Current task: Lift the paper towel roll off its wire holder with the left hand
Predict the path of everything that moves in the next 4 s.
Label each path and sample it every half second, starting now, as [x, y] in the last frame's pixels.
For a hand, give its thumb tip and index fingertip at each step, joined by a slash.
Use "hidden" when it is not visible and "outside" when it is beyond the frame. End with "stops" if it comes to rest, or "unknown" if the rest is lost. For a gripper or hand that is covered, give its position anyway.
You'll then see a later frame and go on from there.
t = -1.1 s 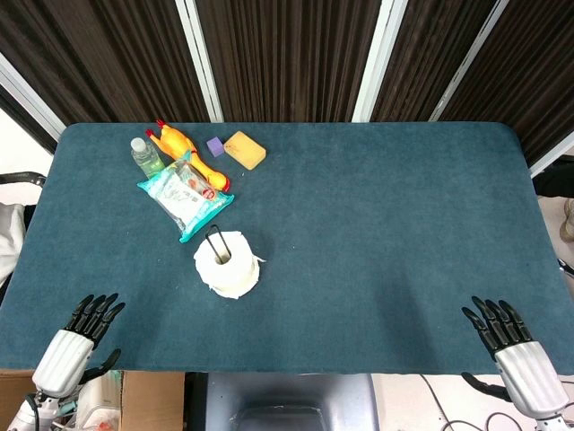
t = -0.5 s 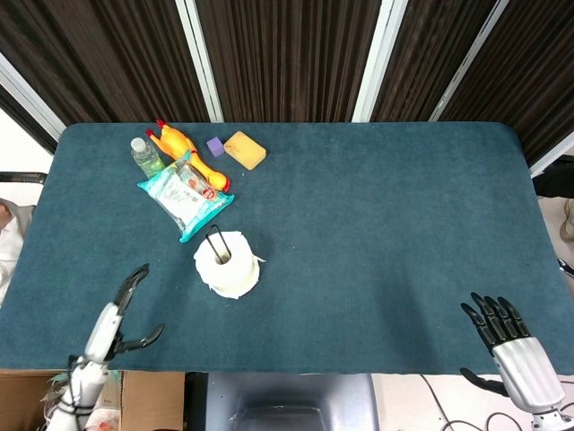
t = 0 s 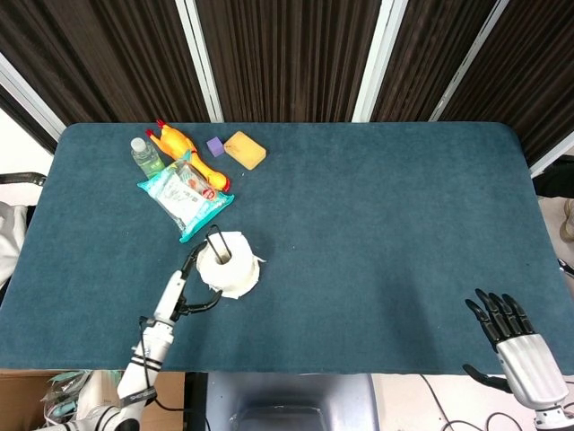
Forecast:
white paper towel roll: [228, 264] [235, 263] [237, 261] [218, 221] [131, 171] [117, 218] [184, 260] [178, 254] [179, 256]
black wire holder: [230, 266] [237, 263] [239, 259] stops
left robot hand: [221, 292]/[206, 242] [238, 283]/[220, 235] [235, 276]/[227, 238] [214, 245]/[205, 207] [128, 206]/[111, 165] [117, 239]/[106, 211] [183, 275]/[179, 250] [179, 275]/[160, 230] [109, 320]/[91, 268]
right robot hand: [465, 366]/[466, 301] [469, 366]/[474, 300] [471, 367]/[476, 301] [474, 371]/[479, 304] [474, 373]/[480, 305] [469, 374]/[474, 306] [467, 372]/[471, 305] [468, 373]/[473, 305] [465, 374]/[467, 308]

